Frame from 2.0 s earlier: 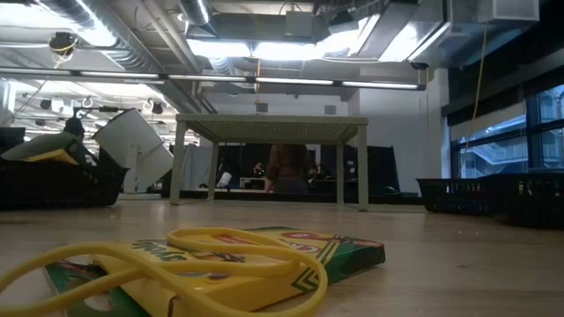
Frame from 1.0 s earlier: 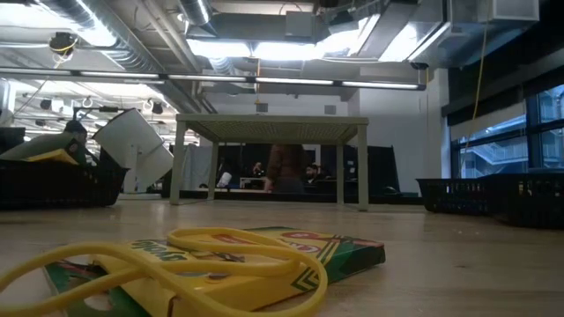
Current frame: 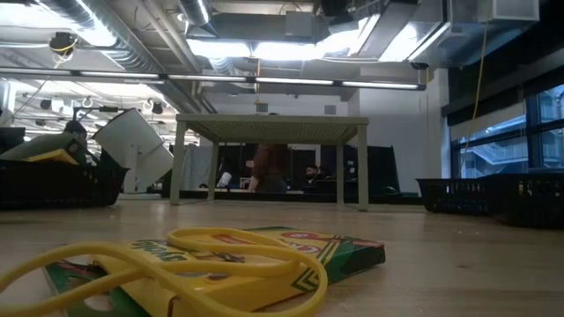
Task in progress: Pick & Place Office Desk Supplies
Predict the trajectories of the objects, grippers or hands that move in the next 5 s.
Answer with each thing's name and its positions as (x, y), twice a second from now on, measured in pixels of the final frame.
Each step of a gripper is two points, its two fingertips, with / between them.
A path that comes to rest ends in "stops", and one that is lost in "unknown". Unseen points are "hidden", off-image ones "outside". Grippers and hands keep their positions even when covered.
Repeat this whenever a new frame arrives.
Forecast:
yellow cable: hidden (414, 19) (500, 82) (515, 131) (484, 184) stops
looped yellow cable: (172, 271) (172, 271) (172, 271) (172, 271) (172, 271) (172, 271) (172, 271) (172, 271) (189, 266) (221, 255) (236, 204)
yellow and green Crayola box: (220, 269) (220, 269) (220, 269) (220, 269) (220, 269) (220, 269) (220, 269) (220, 269) (236, 266) (263, 259) (269, 256)
robot's left gripper: outside outside outside outside outside (167, 65)/(131, 31) (174, 101)/(109, 78) (214, 152)/(138, 138) (221, 236)/(147, 242) (215, 240)/(212, 240) (248, 138)/(248, 138)
robot's right gripper: outside outside (520, 78)/(520, 78) outside outside (559, 106)/outside (504, 103)/(517, 108) (478, 99)/(489, 106) (471, 99)/(482, 105) stops

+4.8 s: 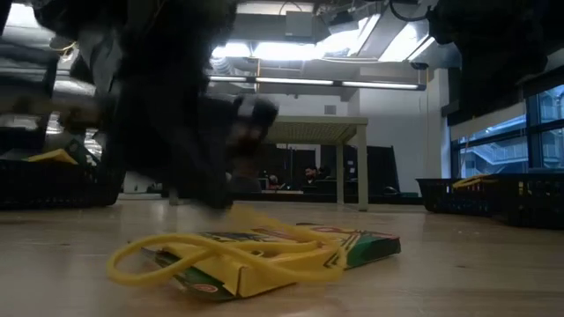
looped yellow cable: (231, 249) (244, 137) (293, 79) (311, 69) (303, 57) (371, 79) (438, 101) (512, 152) (529, 158) (519, 125) (492, 78)
robot's left gripper: (223, 215)/(223, 215) (272, 15)/(272, 15) outside outside outside outside (254, 56)/(250, 47) (248, 54)/(243, 46) (246, 57)/(242, 49) (245, 58)/(240, 51) (241, 64)/(236, 58)
robot's right gripper: (469, 98)/(481, 105) (415, 59)/(421, 76) outside outside outside outside (396, 59)/(396, 59) (494, 85)/(494, 85) outside (513, 68)/(513, 68) (474, 21)/(474, 21)

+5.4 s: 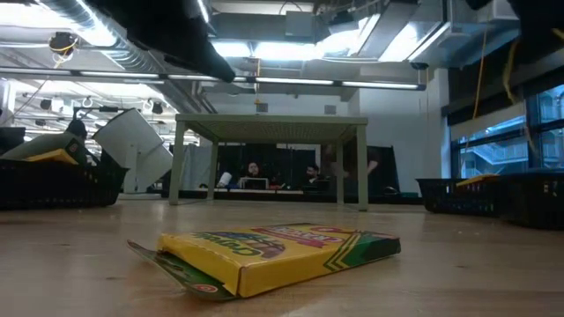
yellow and green Crayola box: (269, 256) (269, 256) (269, 256) (269, 256) (269, 256) (269, 256) (269, 256) (274, 255) (283, 235) (270, 174) (261, 85)
robot's left gripper: (234, 77)/(228, 71) (231, 82)/(226, 76) (231, 82)/(226, 76) (217, 83)/(204, 72) (152, 116)/(52, 107) (111, 159)/(4, 183) (139, 195)/(50, 209) (169, 256)/(118, 269) (173, 258)/(171, 258) (211, 110)/(211, 110) (248, 12)/(248, 12)
robot's right gripper: (540, 41)/(540, 41) outside outside (534, 75)/(540, 84) (450, 38)/(453, 56) (442, 40)/(446, 57) (439, 42)/(442, 57) stops

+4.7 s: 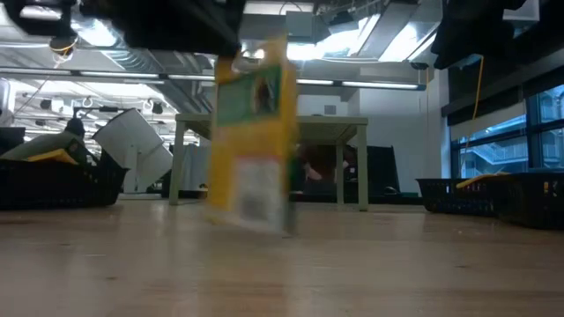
yellow and green Crayola box: (253, 141) (266, 48) (229, 210) (229, 212) (229, 212) (229, 212) (229, 212) (232, 207) (237, 203) (241, 212) (246, 222)
robot's left gripper: (233, 57)/(233, 57) outside outside (206, 59)/(203, 58) (228, 159)/(221, 169) (235, 207)/(229, 222) (229, 215)/(228, 223) (225, 220)/(225, 220) (234, 157)/(234, 157) (232, 50)/(232, 50) (185, 134)/(180, 134)
robot's right gripper: (439, 42)/(442, 57) (433, 43)/(437, 57) (408, 43)/(414, 52) (405, 41)/(412, 50) (404, 40)/(410, 49) (404, 40)/(410, 49) (404, 40)/(410, 49) (400, 63)/(407, 69) (393, 53)/(399, 59) (370, 18)/(373, 28) (347, 49)/(348, 58)

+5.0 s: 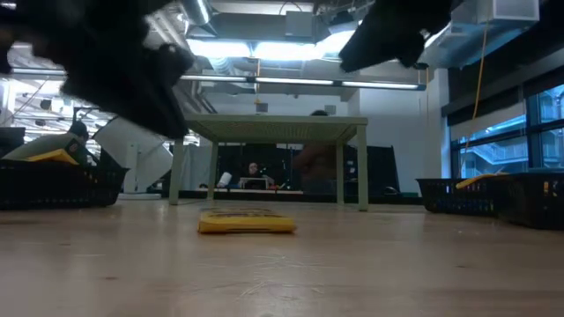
yellow and green Crayola box: (246, 222) (246, 222) (246, 222) (250, 223) (249, 223) (248, 224) (252, 224) (252, 207) (251, 169) (240, 149) (231, 150)
robot's left gripper: (185, 134)/(180, 134) (204, 169)/(198, 177) (207, 200)/(205, 204) (208, 213)/(206, 214) (207, 214)/(206, 215) (200, 217)/(199, 217) (192, 219)/(190, 219) (194, 219)/(192, 219) (191, 184)/(190, 184) (187, 58)/(165, 45) (225, 74)/(208, 64)
robot's right gripper: (347, 49)/(348, 58) (321, 151)/(308, 148) (289, 221)/(279, 204) (281, 217)/(276, 199) (290, 237)/(282, 216) (278, 232)/(276, 210) (278, 224)/(277, 214) (277, 215)/(277, 215) (264, 128)/(264, 128) (261, 80)/(261, 80) (251, 89)/(251, 89)

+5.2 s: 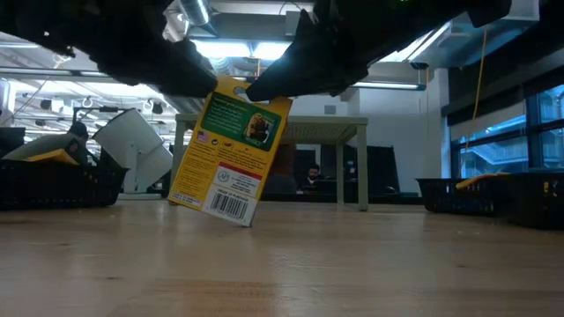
yellow and green Crayola box: (230, 151) (230, 151) (230, 151) (233, 146) (214, 113) (151, 100) (81, 122) (42, 139) (47, 153) (55, 166) (55, 166)
robot's left gripper: (230, 96)/(214, 89) (232, 89)/(228, 86) (236, 94)/(236, 94) (236, 95)/(236, 95) (226, 61)/(226, 61) (161, 53)/(161, 53) (103, 89)/(103, 89) (71, 111)/(71, 110) (71, 120)/(70, 120) (82, 102)/(81, 100) (134, 72)/(132, 64)
robot's right gripper: (251, 89)/(251, 89) (251, 89)/(251, 89) (251, 90)/(251, 90) (248, 83)/(258, 93) outside/(312, 21) outside/(321, 24) outside/(322, 24) outside/(322, 25) outside/(322, 25) outside/(322, 25) (382, 48)/(384, 85)

